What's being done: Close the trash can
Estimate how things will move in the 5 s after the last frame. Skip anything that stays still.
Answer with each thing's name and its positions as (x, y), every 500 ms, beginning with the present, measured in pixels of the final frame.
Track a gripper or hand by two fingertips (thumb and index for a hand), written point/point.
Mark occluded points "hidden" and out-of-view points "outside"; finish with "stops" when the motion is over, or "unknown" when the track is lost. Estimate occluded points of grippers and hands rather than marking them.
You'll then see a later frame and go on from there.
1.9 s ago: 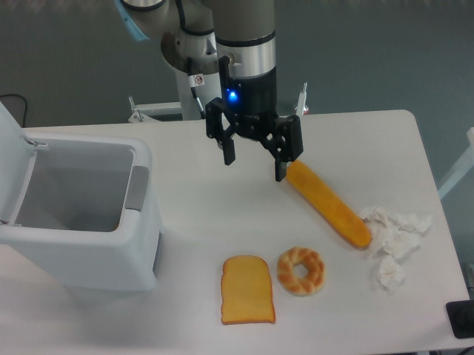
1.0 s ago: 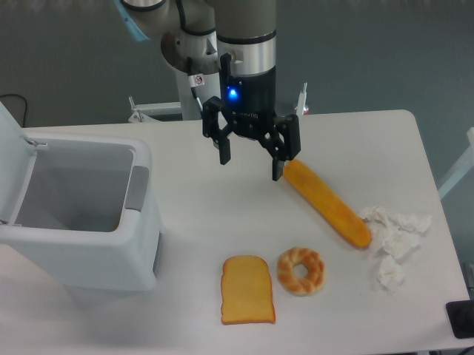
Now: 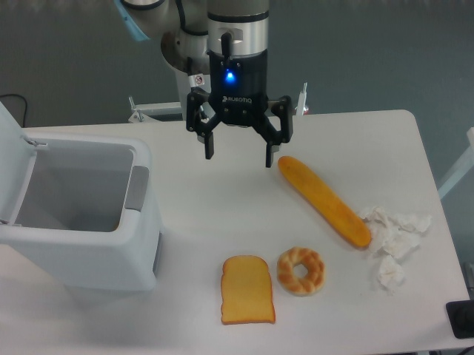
gripper: (267, 163)/(214, 156) (243, 168)/(186, 162) (211, 155)/(150, 145) (136, 128)/(67, 102) (64, 105)/outside (13, 85)/outside outside outside outside outside outside

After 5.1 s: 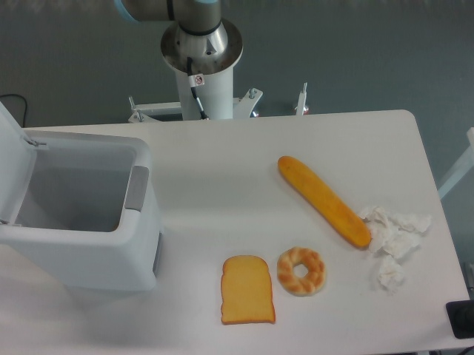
white trash can lid: (4, 157) (4, 157) (4, 157) (6, 156) (9, 155) (31, 165) (46, 173) (55, 177) (59, 179) (61, 180) (63, 182)
gripper: outside outside outside outside outside outside (49, 167)/outside (72, 174)/(16, 141) (89, 176)/(33, 145) (90, 178)/(37, 147) (98, 180)/(46, 150)

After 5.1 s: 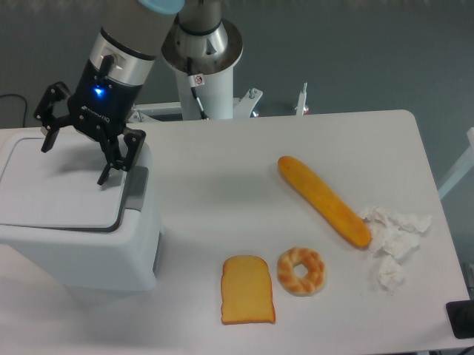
gripper: (100, 180)/(48, 150) (101, 181)/(48, 152) (103, 182)/(48, 155) (106, 181)/(50, 156) (109, 182)/(53, 156) (109, 186)/(55, 160) (113, 188)/(58, 161) stops

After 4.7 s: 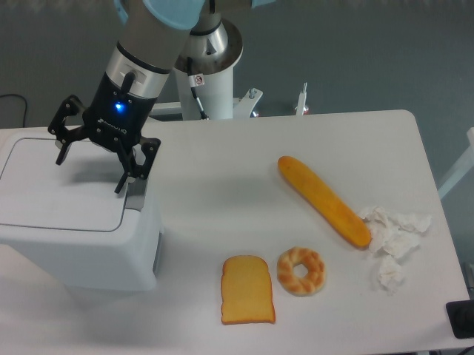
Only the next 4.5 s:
human hand: outside outside outside outside outside outside outside outside (49, 326)/(69, 312) (63, 260)/(91, 219)
gripper: (116, 189)/(62, 163) (116, 189)/(62, 163) (116, 189)/(62, 163) (116, 189)/(62, 163) (116, 189)/(62, 163) (116, 188)/(62, 161) (137, 184)/(80, 158) (212, 181)/(154, 159) (329, 156)/(270, 145) (388, 116)/(335, 109)

